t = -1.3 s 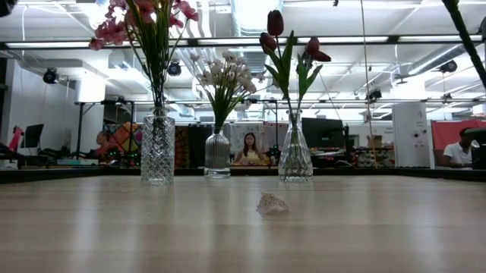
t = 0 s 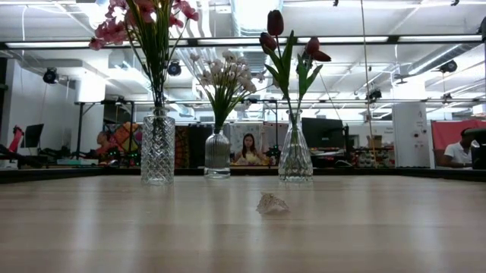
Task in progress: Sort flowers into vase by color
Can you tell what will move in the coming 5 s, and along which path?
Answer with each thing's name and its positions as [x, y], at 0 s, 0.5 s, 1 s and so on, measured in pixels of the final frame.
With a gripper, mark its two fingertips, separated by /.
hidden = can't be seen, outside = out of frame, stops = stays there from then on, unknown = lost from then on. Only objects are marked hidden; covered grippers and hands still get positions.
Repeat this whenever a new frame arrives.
white flower bunch: hidden hidden hidden hidden hidden [247, 5] [259, 11] [258, 12] [257, 5] [258, 14] [228, 23]

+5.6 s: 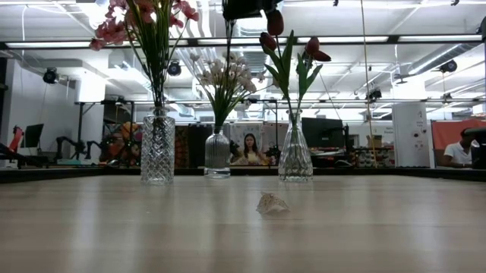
white flower bunch: [229, 23] [241, 24] [242, 24] [235, 20] [236, 20] [239, 21] [241, 22] [242, 23] [242, 23] [246, 23] [248, 18]
robot's left gripper: outside outside outside outside outside [152, 17]/[152, 17] [159, 48]/[159, 48] [175, 47]/[175, 47] [173, 26]/[173, 26] outside outside
robot's right gripper: [223, 15]/[224, 16] outside outside outside outside outside outside outside outside outside outside

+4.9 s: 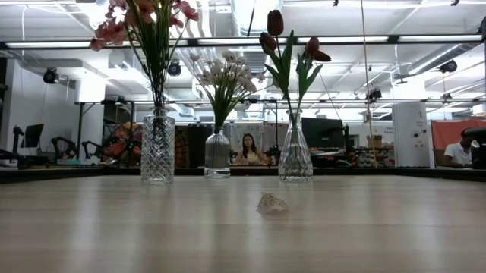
white flower bunch: [251, 17] [235, 21] [228, 26] [221, 31] [219, 35] [222, 36] [223, 36] [223, 36] [222, 37] [218, 40] [218, 40]
robot's right gripper: outside outside outside [211, 29]/[211, 29] [215, 47]/[216, 47] [218, 48]/[218, 48] [219, 50]/[219, 50] [218, 49]/[218, 49] [218, 49]/[218, 49] [214, 58]/[214, 58] [214, 58]/[215, 59]

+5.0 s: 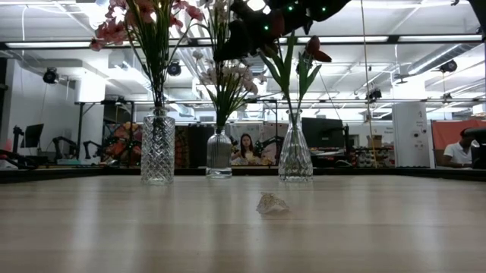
white flower bunch: [218, 40] [219, 40] [218, 39] [219, 40] [221, 41] [222, 41] [225, 31] [239, 26] [260, 34] [270, 46] [271, 76]
robot's right gripper: [214, 58]/[215, 59] [214, 59]/[215, 59] [213, 55]/[213, 55] [217, 58]/[217, 58] [217, 58]/[217, 58] [217, 57]/[218, 57] [221, 34]/[221, 34] outside/[236, 0] [260, 24]/[260, 24] [267, 48]/[267, 48] [266, 85]/[266, 85]

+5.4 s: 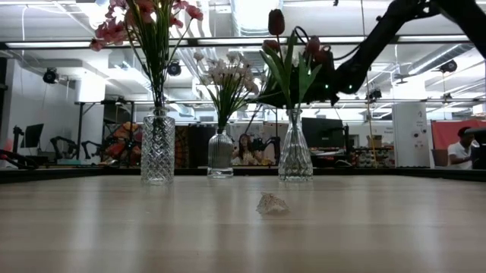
white flower bunch: [264, 88] [257, 94] [252, 96] [249, 94] [248, 91] [251, 86] [253, 83] [254, 77] [254, 81] stops
white flower bunch: [227, 93] [227, 93] [227, 93] [225, 89] [229, 85] [235, 79] [238, 77] stops
ribbed glass bottle vase: [220, 154] [220, 154] [220, 154] [219, 154] [222, 153] [231, 152] [234, 152] stops
robot's right gripper: [258, 98]/[258, 99] [251, 99]/[251, 100] [246, 100]/[246, 100] [245, 98]/[245, 98] [246, 94]/[246, 95] [249, 88]/[249, 88] [250, 85]/[250, 86] [253, 50]/[253, 50] outside outside outside

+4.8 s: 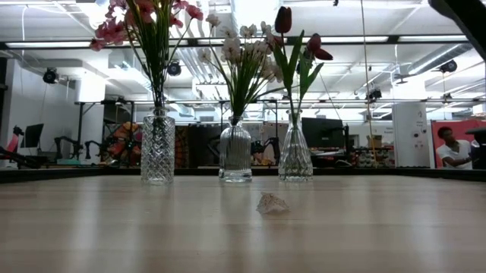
robot's left gripper: outside [237, 13]/outside [239, 77]/[266, 71] [239, 133]/[262, 131] [228, 151]/[253, 146] [222, 146]/[256, 144] [222, 145]/[256, 143] [222, 147]/[255, 145] stops

